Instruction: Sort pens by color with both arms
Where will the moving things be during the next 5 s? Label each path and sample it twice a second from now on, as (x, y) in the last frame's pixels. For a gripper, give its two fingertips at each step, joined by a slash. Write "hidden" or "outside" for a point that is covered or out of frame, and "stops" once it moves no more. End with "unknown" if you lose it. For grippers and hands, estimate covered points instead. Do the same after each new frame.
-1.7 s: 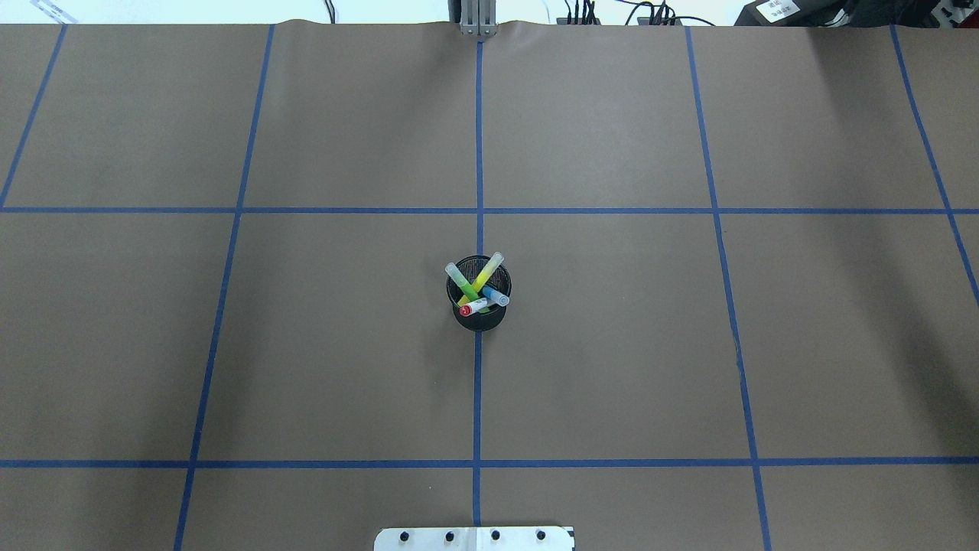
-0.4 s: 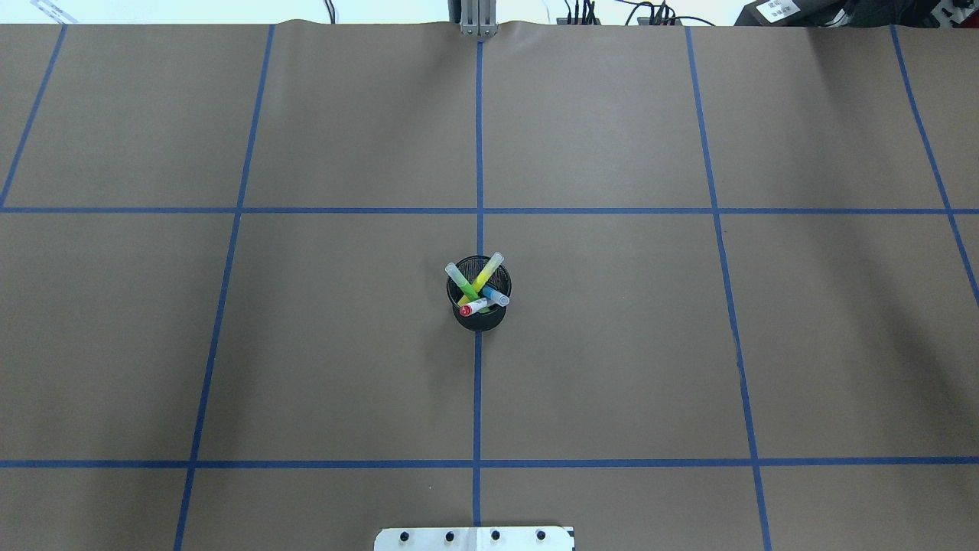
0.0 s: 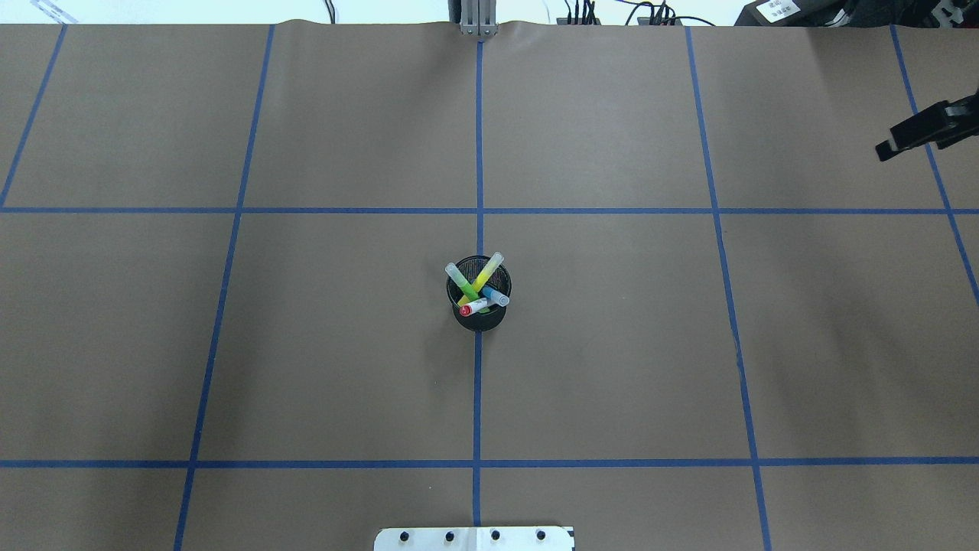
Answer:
robot's right gripper: (886, 154)/(940, 144) (737, 175)/(780, 151) (619, 236)/(660, 199) (527, 291)/(574, 250) (476, 289)/(523, 252) (482, 292)/(525, 264) (489, 298)/(527, 275) (484, 309)/(520, 288) (484, 315)/(518, 295) stops

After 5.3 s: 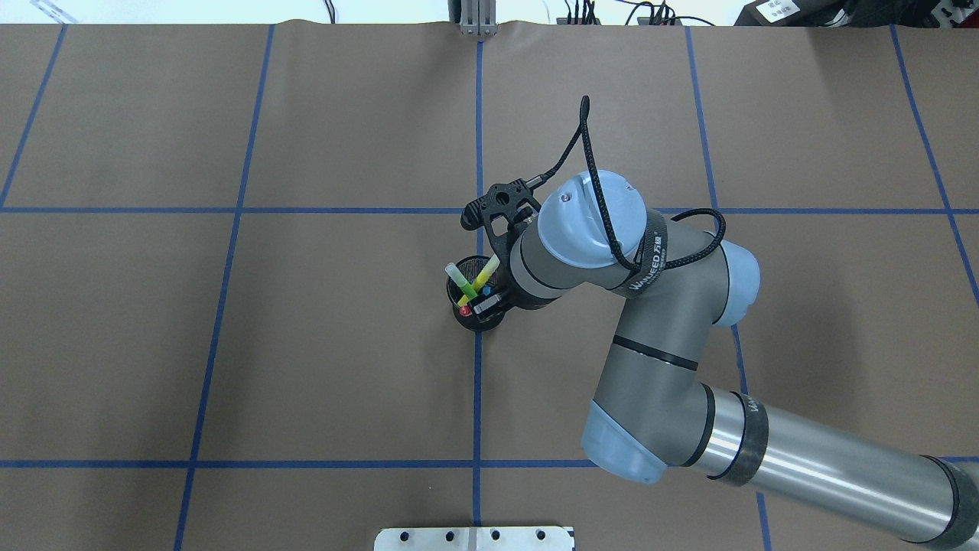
blue highlighter pen: (489, 294) (489, 294) (489, 294) (487, 290) (481, 280) (487, 268) (508, 242) (518, 206) (517, 169) (509, 158) (510, 184)
robot's left gripper: outside outside outside outside outside outside outside outside outside outside (54, 127)/(112, 103)
robot's right gripper: (488, 308)/(512, 294) (490, 305)/(508, 295) (493, 304)/(507, 296) (493, 302)/(503, 297) (490, 292)/(500, 287) (501, 281)/(512, 277) (529, 258)/(541, 253) (539, 215)/(551, 212) (533, 181)/(544, 179) (526, 168)/(537, 167) (520, 187)/(531, 186)

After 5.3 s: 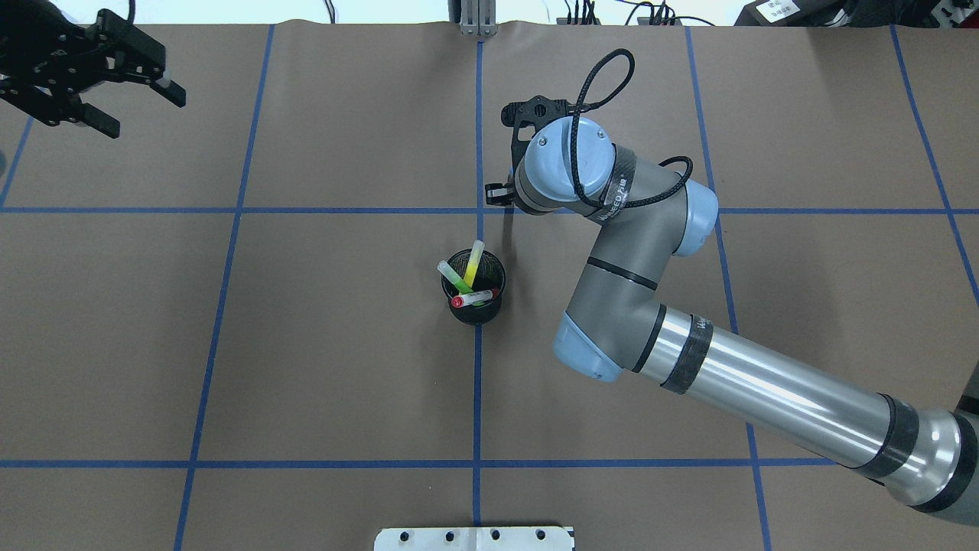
robot's left gripper: (119, 130)/(180, 103) (163, 139)/(225, 110) (229, 166)/(293, 143) (309, 209)/(374, 190) (371, 237)/(434, 227) (412, 263)/(472, 262) (428, 289)/(482, 291) (444, 296)/(489, 303) (447, 297)/(485, 303) (455, 300)/(476, 304) (458, 302)/(473, 305)
robot's right gripper: (519, 197)/(529, 196) (518, 202)/(533, 201) (522, 174)/(577, 172) (583, 125)/(643, 122) (621, 92)/(684, 91) (631, 79)/(695, 80) (635, 77)/(699, 78) stops

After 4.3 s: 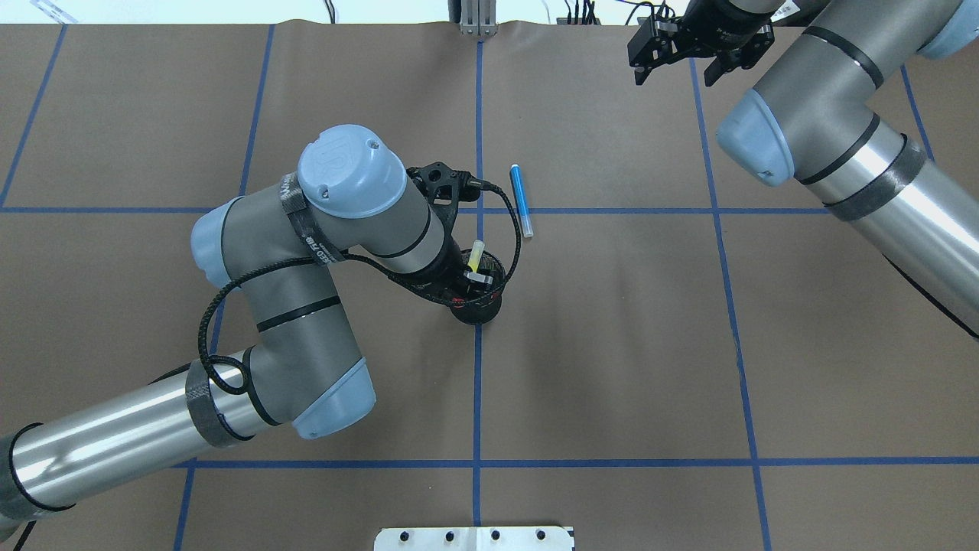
white marker with red cap: (474, 297) (474, 297) (474, 296) (472, 294) (470, 288) (466, 267) (455, 222) (457, 151) (469, 125) (482, 138) (488, 174)
robot's left gripper: (452, 299)/(480, 304) (457, 302)/(473, 305) (461, 302)/(472, 304) (463, 302)/(474, 304) (455, 305)/(467, 308) (447, 273)/(461, 274) (442, 198)/(456, 196) (454, 144)/(467, 141) (472, 123)/(483, 121) (477, 139)/(488, 138) (487, 164)/(499, 163)
robot's right gripper: (639, 79)/(703, 80) (639, 80)/(703, 81) (639, 79)/(702, 80) (639, 80)/(703, 81) (639, 80)/(703, 81) (642, 81)/(705, 81) (660, 86)/(723, 86) (672, 85)/(735, 86) stops

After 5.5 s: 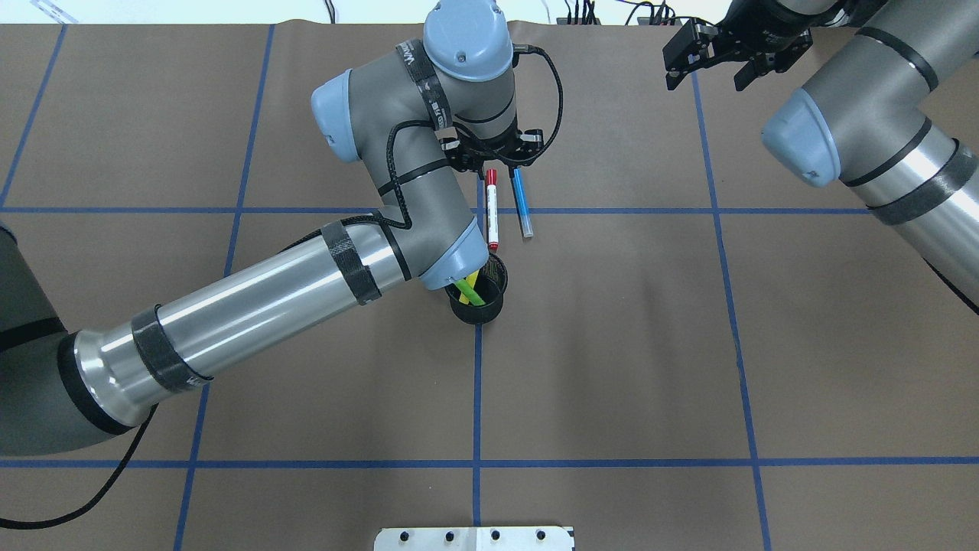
robot's left gripper: (487, 173)/(507, 171) (471, 164)/(503, 161) (386, 142)/(418, 142) (307, 138)/(339, 141) (261, 127)/(292, 132) (219, 110)/(250, 118) (204, 106)/(234, 114) (199, 107)/(229, 116) (197, 109)/(227, 117) (190, 109)/(220, 119) (181, 110)/(211, 120)
robot's right gripper: (670, 84)/(733, 85) (659, 82)/(722, 84) (598, 87)/(662, 98) (524, 110)/(587, 133) (467, 142)/(521, 181) (447, 176)/(492, 220) (434, 222)/(476, 265) (435, 240)/(469, 281) (445, 248)/(470, 281) (446, 255)/(469, 287) (443, 266)/(465, 296)

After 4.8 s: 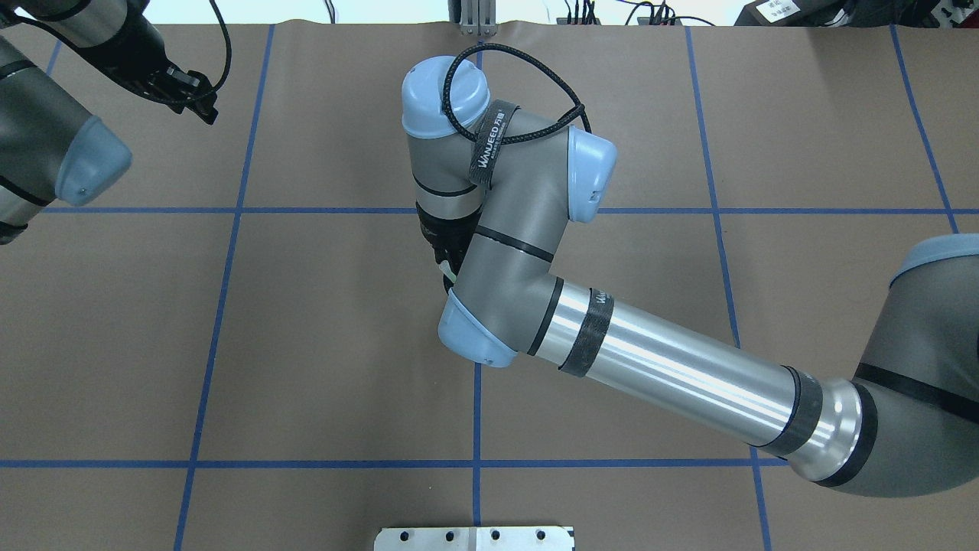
green highlighter pen: (462, 283) (462, 284) (461, 289) (461, 293) (460, 295) (460, 296) (458, 298) (452, 299) (439, 274) (438, 238) (442, 194)
robot's left gripper: (184, 109)/(213, 119) (180, 110)/(210, 120) (180, 110)/(210, 121) (181, 111)/(210, 122) (182, 113)/(211, 124) (182, 114)/(211, 124) (182, 114)/(212, 125) (182, 116)/(212, 127) (182, 120)/(212, 130) (178, 123)/(208, 133) (164, 136)/(195, 146)
robot's right gripper: (444, 261)/(467, 292) (443, 270)/(463, 298) (440, 279)/(456, 300) (447, 284)/(458, 301) (451, 288)/(460, 300) (450, 289)/(457, 298) (445, 292)/(451, 301) (438, 297)/(445, 307) (418, 284)/(426, 294) (428, 229)/(438, 238) (434, 182)/(445, 189)

